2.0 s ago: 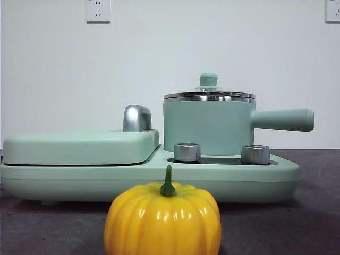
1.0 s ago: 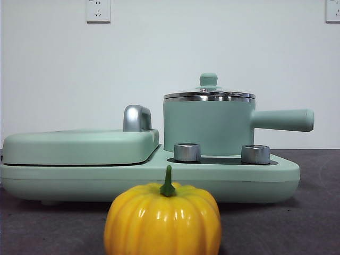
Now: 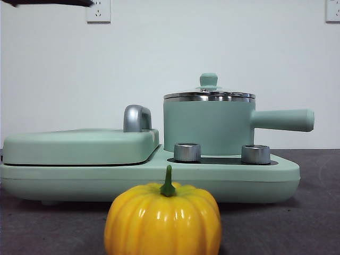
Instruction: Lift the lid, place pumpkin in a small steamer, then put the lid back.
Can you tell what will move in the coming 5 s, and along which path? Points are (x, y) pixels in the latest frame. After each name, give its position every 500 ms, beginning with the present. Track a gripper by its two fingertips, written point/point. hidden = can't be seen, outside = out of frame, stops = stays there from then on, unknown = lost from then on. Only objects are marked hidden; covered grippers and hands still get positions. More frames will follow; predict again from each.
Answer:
glass lid with green knob: (209, 90) (209, 90) (209, 90) (209, 90) (209, 90) (209, 90) (209, 90) (210, 89) (203, 54) (155, 28) (111, 23)
left gripper: (93, 4)/(120, 0) (145, 29)/(177, 1) (177, 52)/(212, 31) (194, 63)/(230, 50) (196, 80)/(231, 70) (199, 85)/(229, 78) (201, 87)/(224, 83) (204, 87)/(220, 84) (196, 47)/(213, 43) (152, 18)/(167, 15) (110, 13)/(125, 10)

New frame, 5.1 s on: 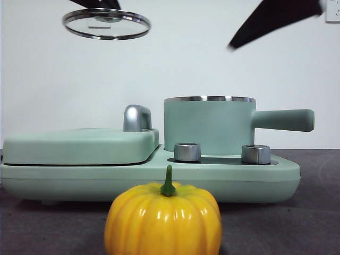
glass lid with green knob: (106, 22) (88, 26) (86, 27) (86, 27) (86, 27) (86, 27) (86, 27) (86, 27) (86, 27) (86, 27) (89, 27)
small yellow pumpkin: (163, 220) (163, 220) (163, 220) (164, 221) (168, 169) (176, 44) (196, 69) (204, 99) (208, 115) hidden hidden
left gripper: (105, 13)/(120, 10) (86, 17)/(102, 15) (84, 18)/(100, 16) (83, 18)/(100, 16) (83, 18)/(100, 16) (83, 18)/(100, 16) (83, 18)/(100, 16) (83, 18)/(100, 16) (83, 18)/(100, 16) (83, 18)/(100, 16) (87, 17)/(103, 15)
right gripper: (170, 0)/(231, 47) (128, 105)/(204, 136) (121, 180)/(203, 183) (120, 227)/(203, 216) (131, 195)/(204, 188) (149, 52)/(196, 72) (177, 77)/(214, 87) (187, 110)/(222, 111) (191, 125)/(225, 125) (187, 115)/(224, 116) (195, 79)/(238, 85)

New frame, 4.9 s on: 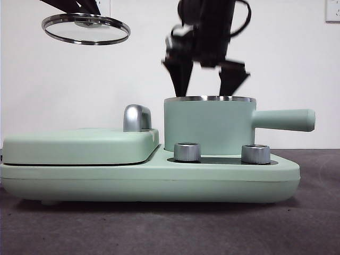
glass lid with green knob: (86, 27) (98, 26) (138, 31) (183, 52) (202, 76) (208, 81) (210, 89) stops
left gripper: (83, 18)/(100, 16) (95, 16)/(111, 13) (134, 20)/(151, 16) (177, 43)/(194, 39) (197, 70)/(214, 66) (203, 76)/(219, 72) (204, 85)/(221, 83) (205, 87)/(221, 84) (202, 87)/(228, 83) (182, 49)/(214, 35) outside
right gripper: (182, 103)/(223, 106) (228, 19)/(273, 36) (247, 5)/(301, 36) outside outside outside outside outside outside outside outside

